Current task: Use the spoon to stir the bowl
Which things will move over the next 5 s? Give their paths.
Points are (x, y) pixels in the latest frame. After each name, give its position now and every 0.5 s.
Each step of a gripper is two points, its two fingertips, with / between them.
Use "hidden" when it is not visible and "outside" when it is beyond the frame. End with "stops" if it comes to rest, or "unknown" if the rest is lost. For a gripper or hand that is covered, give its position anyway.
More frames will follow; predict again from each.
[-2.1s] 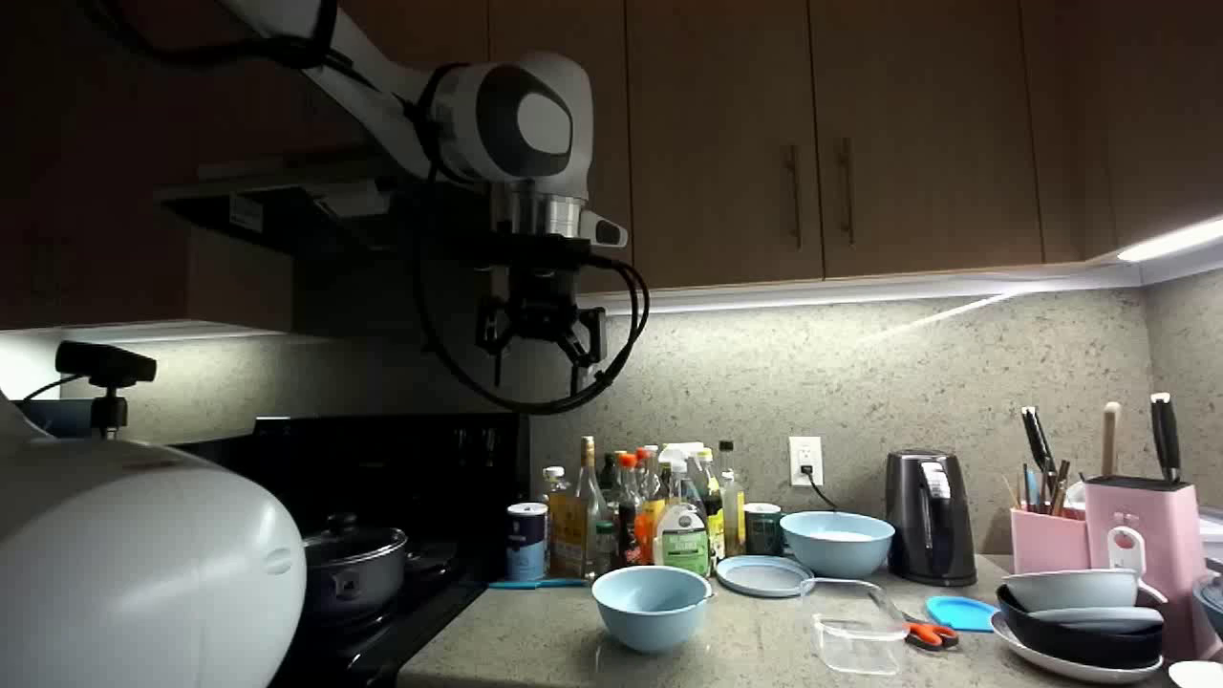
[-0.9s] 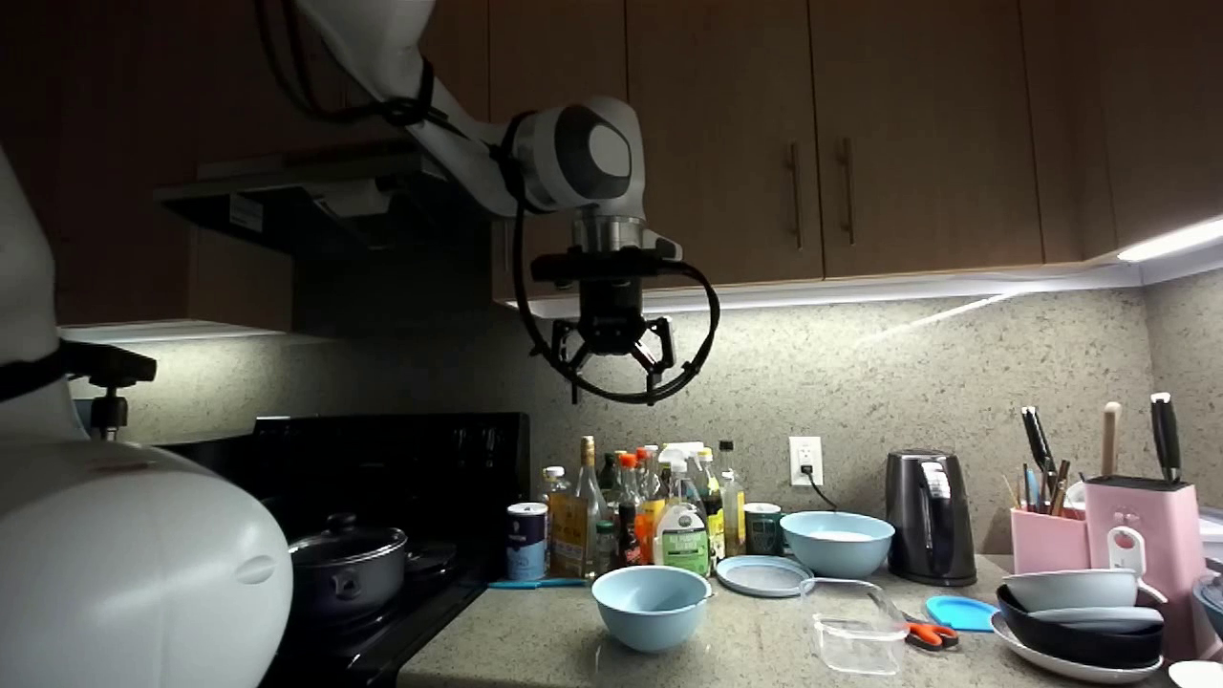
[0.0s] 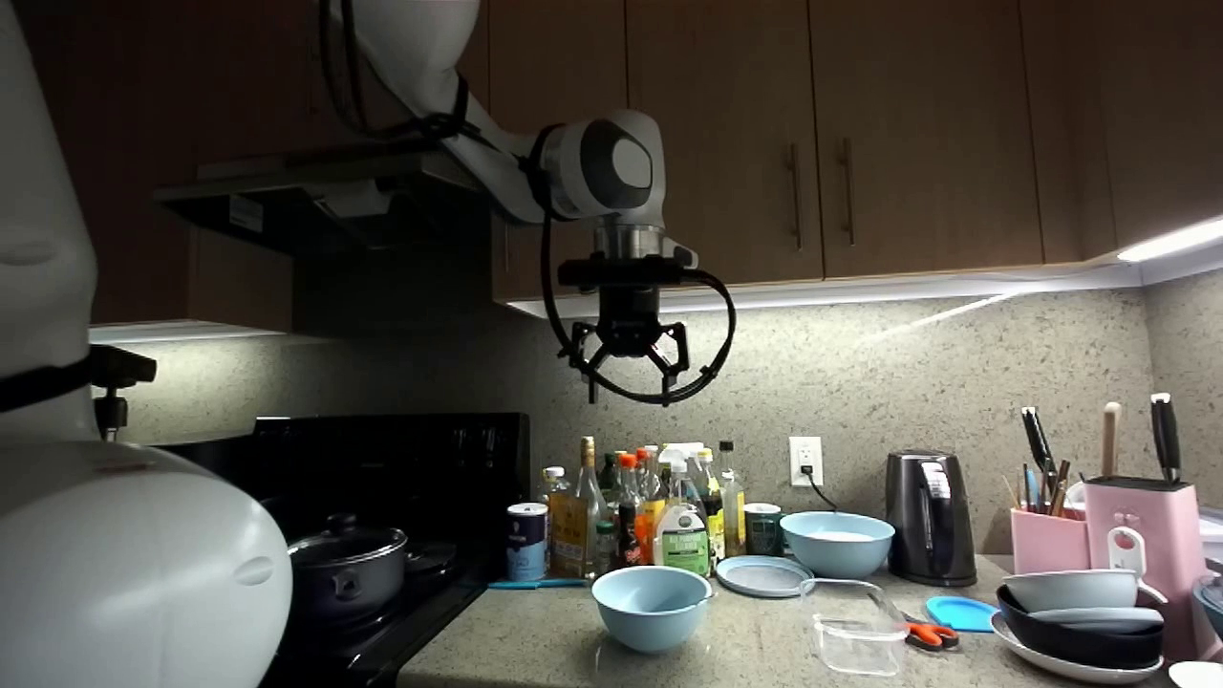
gripper: (662, 407)/(597, 404) (708, 417)/(644, 412) (712, 426)/(649, 420) (692, 473)/(630, 464) (708, 532)/(645, 521) (708, 529)/(645, 520) (743, 538)/(677, 534) (733, 547)/(669, 543) (715, 582)/(654, 581) (725, 585)/(665, 586) (714, 602)/(663, 601)

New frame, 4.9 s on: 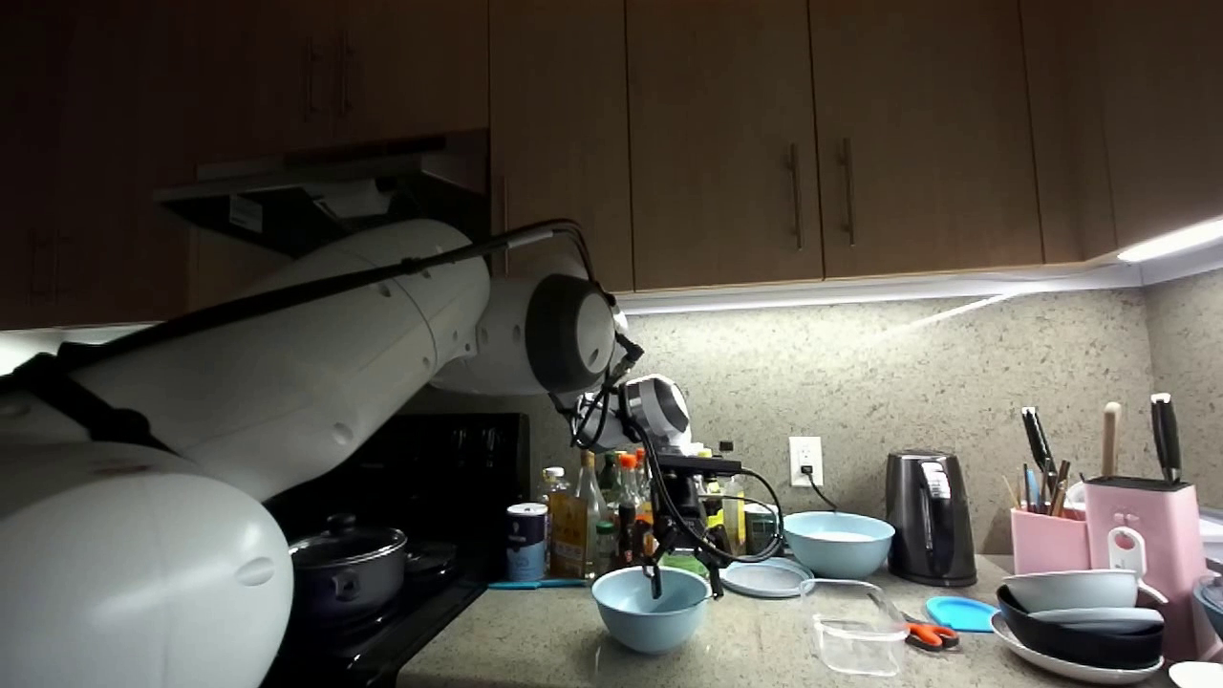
gripper: (718, 596)/(660, 596) (705, 607)/(674, 606) (698, 599)/(691, 599) (711, 600)/(678, 599) (716, 600)/(660, 597) (703, 604)/(645, 597) (693, 607)/(641, 598) (697, 599)/(635, 589) (694, 595)/(632, 585) (711, 604)/(646, 589) (708, 611)/(643, 596)

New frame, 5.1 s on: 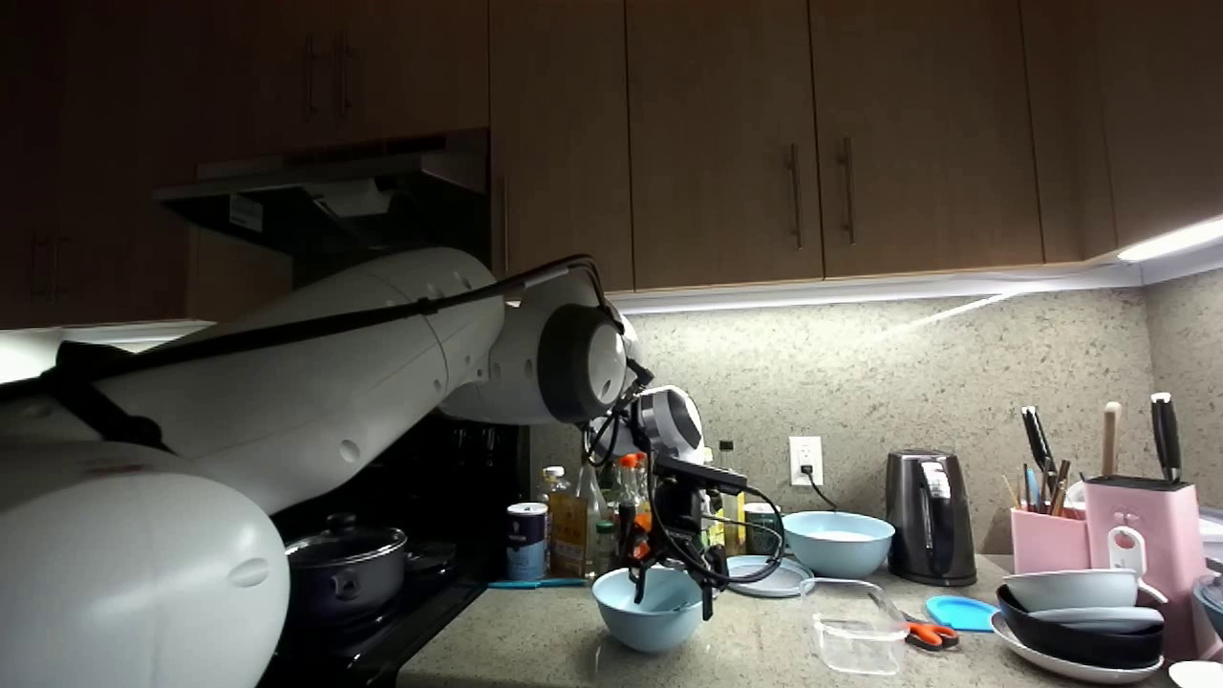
metal spoon: (667, 613) (667, 613) (669, 615) (667, 611) (663, 606) (650, 605) (633, 608) stops
gripper: (706, 617)/(643, 602) (707, 625)/(662, 618) (696, 627)/(683, 625) (691, 621)/(687, 621) (681, 602)/(677, 602) (649, 595)/(645, 595) (624, 594)/(621, 594) (627, 594)/(615, 594) (654, 592)/(614, 591) (663, 588)/(606, 588) (668, 599)/(610, 598)

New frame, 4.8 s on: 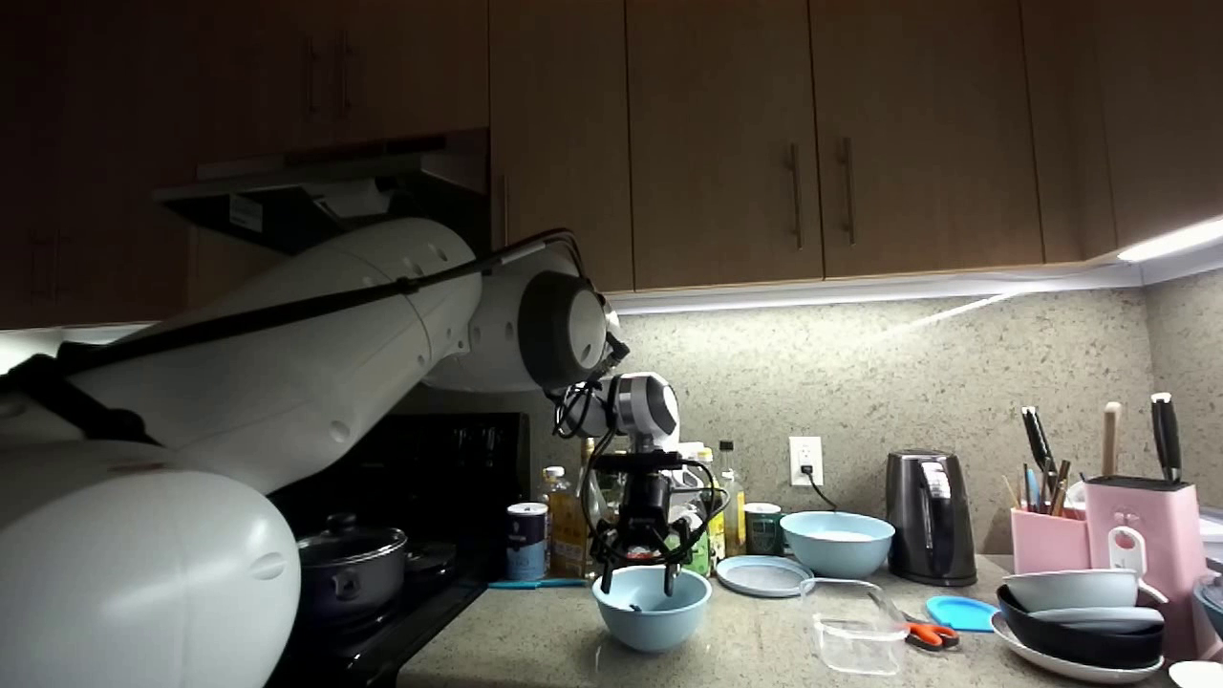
metal spoon: (636, 612) (636, 612) (637, 612) (639, 613) (639, 612) (636, 604) (634, 588) (633, 571) stops
gripper: (666, 594)/(608, 594) (670, 603)/(611, 601) (663, 615)/(615, 613) (648, 621)/(628, 619) (642, 620)/(633, 620) (633, 605)/(623, 604) (622, 580)/(612, 580) (617, 560)/(607, 559) (620, 561)/(610, 560) (619, 564)/(610, 563) (626, 571)/(616, 570)

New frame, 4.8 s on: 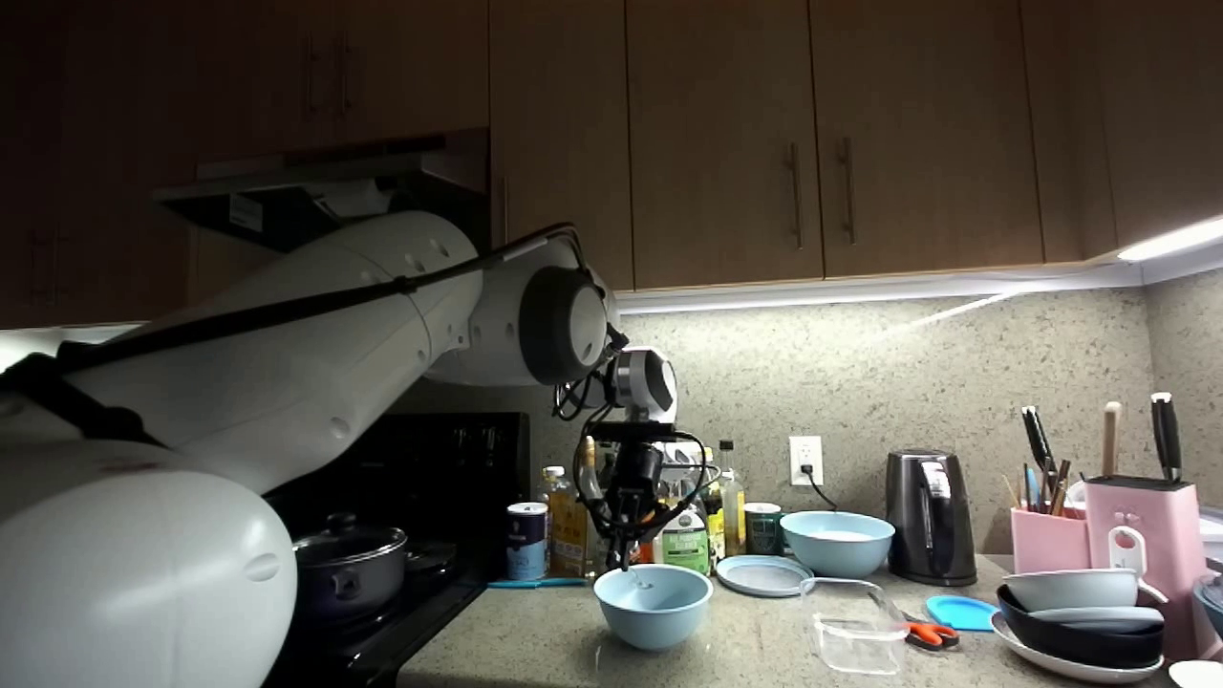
metal spoon: (634, 577) (639, 567) (643, 557) (650, 550) (667, 559) (652, 581) (657, 590) (652, 605) (634, 601) (653, 577) (676, 576)
gripper: (622, 570)/(612, 569) (623, 577)/(614, 576) (624, 570)/(614, 571) (643, 540)/(634, 543) (664, 555)/(654, 556) (644, 574)/(634, 574) (654, 579)/(644, 579) (647, 612)/(637, 611) (617, 600)/(608, 601) (644, 565)/(635, 567) (682, 569)/(673, 569)

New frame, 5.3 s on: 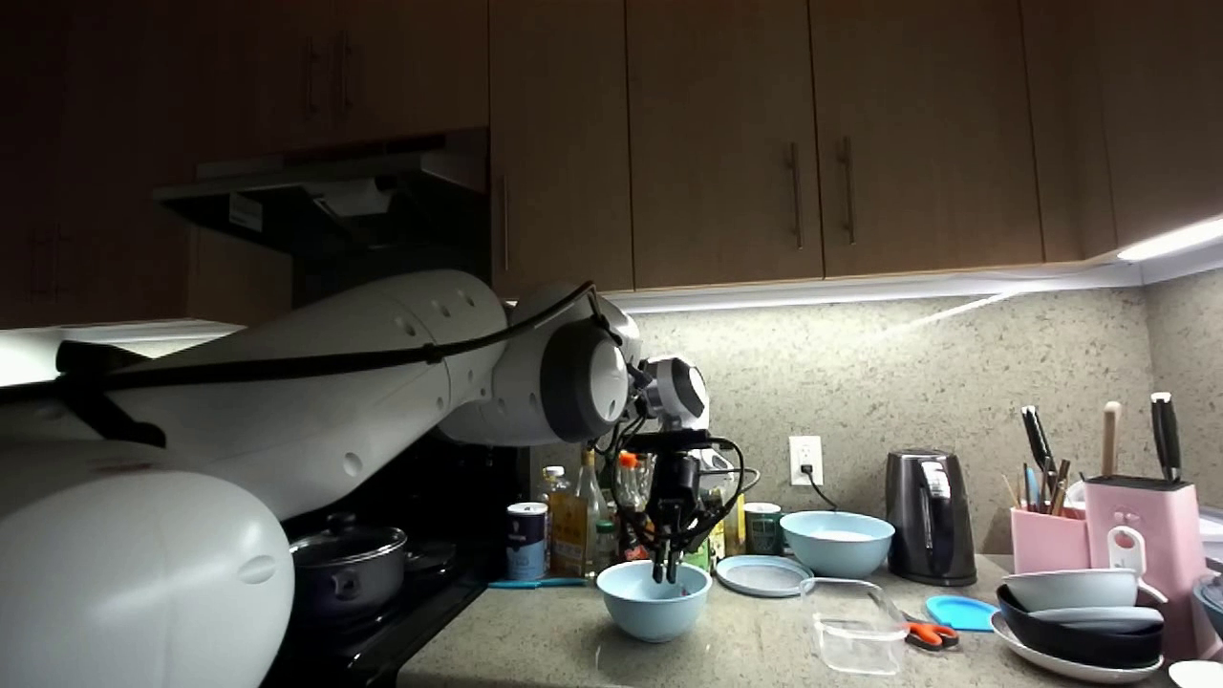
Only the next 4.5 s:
metal spoon: (676, 587) (647, 597) (610, 587) (640, 567) (667, 589) (636, 601) (616, 592) (640, 586) (653, 590) (623, 595)
gripper: (670, 582)/(660, 582) (640, 595)/(631, 595) (599, 580)/(590, 581) (628, 562)/(619, 564) (659, 582)/(650, 583) (629, 602)/(620, 602) (598, 586)/(589, 588) (640, 578)/(631, 580) (649, 587)/(640, 589) (611, 589)/(602, 591)

